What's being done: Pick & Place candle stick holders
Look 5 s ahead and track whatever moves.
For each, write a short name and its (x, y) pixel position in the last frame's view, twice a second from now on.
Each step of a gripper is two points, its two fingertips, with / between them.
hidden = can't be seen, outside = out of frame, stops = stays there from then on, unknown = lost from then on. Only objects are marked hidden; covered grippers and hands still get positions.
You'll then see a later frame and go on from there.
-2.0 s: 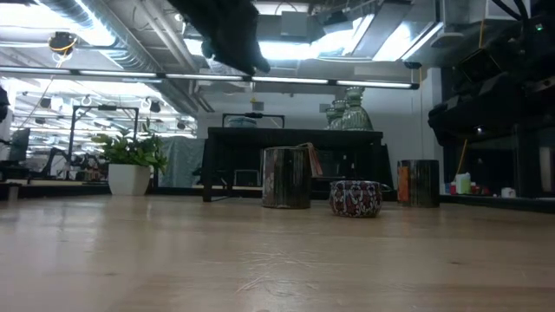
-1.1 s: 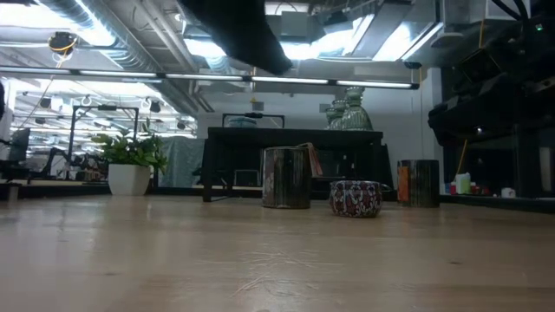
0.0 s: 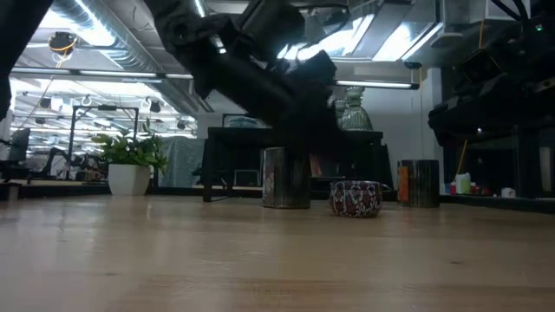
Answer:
small round patterned candle holder: (356, 198) (356, 198) (356, 198) (356, 198) (354, 198) (335, 198) (292, 197) (249, 196) (224, 196) stops
robot's left gripper: (349, 163)/(362, 164) (352, 164)/(365, 168) (359, 152)/(365, 160) (359, 151)/(376, 149) (356, 182)/(371, 190) (328, 191)/(333, 196) (250, 183)/(235, 177) (205, 168)/(181, 165) (211, 150)/(196, 150) (206, 191)/(195, 196) (219, 211)/(214, 216)

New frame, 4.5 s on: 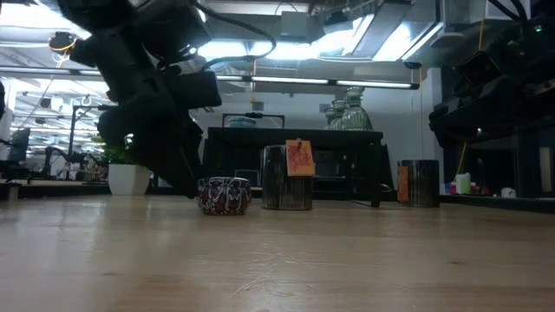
small round patterned candle holder: (225, 196) (228, 196) (227, 196) (227, 196) (229, 196) (229, 195) (230, 185) (232, 142) (232, 100) (233, 90) (233, 102)
robot's left gripper: (206, 191)/(195, 196) (219, 211)/(214, 216) (236, 203)/(229, 212) (254, 206)/(247, 215) (256, 205)/(254, 210) (255, 204)/(255, 208) (256, 200)/(257, 203) (260, 150)/(261, 144) (257, 95)/(261, 88) (246, 97)/(259, 92) (238, 105)/(254, 98)

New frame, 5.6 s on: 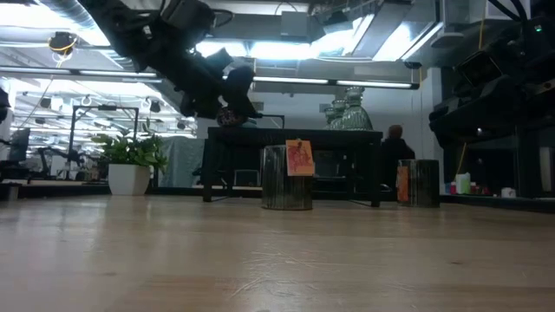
robot's left gripper: (238, 121)/(257, 116) (243, 121)/(261, 117) (246, 112)/(265, 107) (250, 91)/(268, 85) (265, 37)/(273, 27) outside (269, 34)/(274, 25) (281, 74)/(280, 70) (280, 119)/(279, 125) (287, 133)/(282, 143) (287, 135)/(285, 141)

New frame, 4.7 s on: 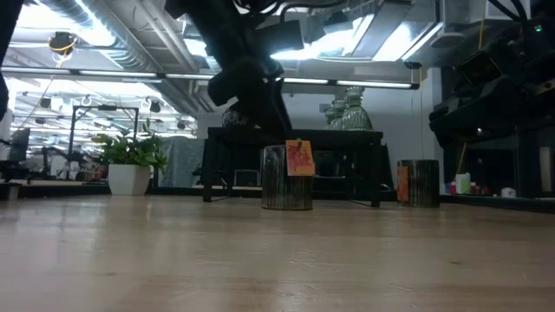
ribbed metallic candle holder with orange tag: (287, 178) (287, 178) (287, 178) (287, 178) (286, 178) (286, 178) (286, 178) (285, 178) (289, 177) (293, 176) (300, 152)
robot's left gripper: (290, 131)/(285, 140) (284, 137)/(282, 143) (278, 147)/(275, 154) (277, 148)/(276, 153) (275, 148)/(278, 152) (277, 147)/(278, 152) (288, 143)/(284, 148) (278, 150)/(276, 153) (285, 163)/(284, 165) (292, 158)/(292, 158) (296, 126)/(296, 126)

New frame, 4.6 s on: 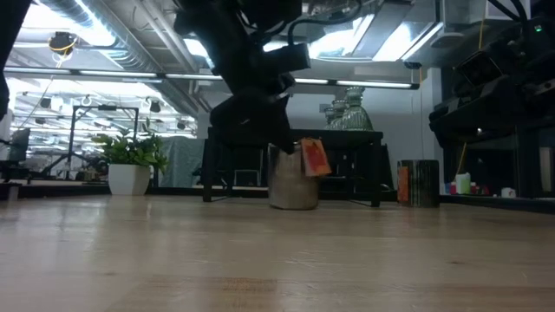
ribbed metallic candle holder with orange tag: (294, 176) (301, 146) (311, 106) (315, 73) (303, 79) (294, 91) (292, 99) (292, 92) (295, 111) stops
robot's left gripper: (292, 153)/(292, 153) (299, 118)/(299, 118) (314, 77)/(314, 77) (317, 46)/(317, 46) (310, 53)/(310, 53) (293, 75)/(293, 75) (292, 79)/(292, 79) (296, 71)/(296, 71) (300, 94)/(300, 94) (301, 94)/(301, 94) (303, 102)/(303, 102)

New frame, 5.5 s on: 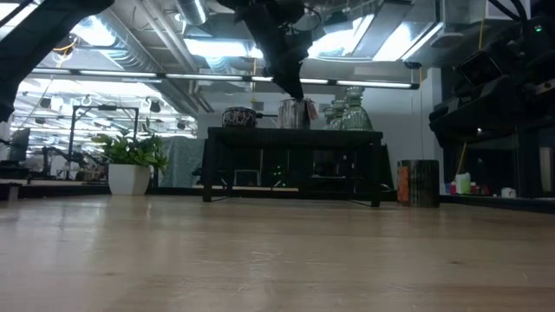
robot's left gripper: (300, 98)/(303, 98) (288, 50)/(290, 48) (261, 55)/(262, 53) (240, 87)/(240, 83) (233, 117)/(232, 113) (233, 123)/(232, 121) (240, 118)/(239, 116) stops
robot's right gripper: (448, 125)/(432, 132) (448, 125)/(432, 132) (448, 125)/(432, 132) (439, 106)/(425, 113) (416, 68)/(406, 79) (434, 59)/(435, 63) (431, 91)/(437, 91) (422, 119)/(428, 121) (412, 152)/(418, 154) (406, 174)/(411, 176) (420, 187)/(425, 189)

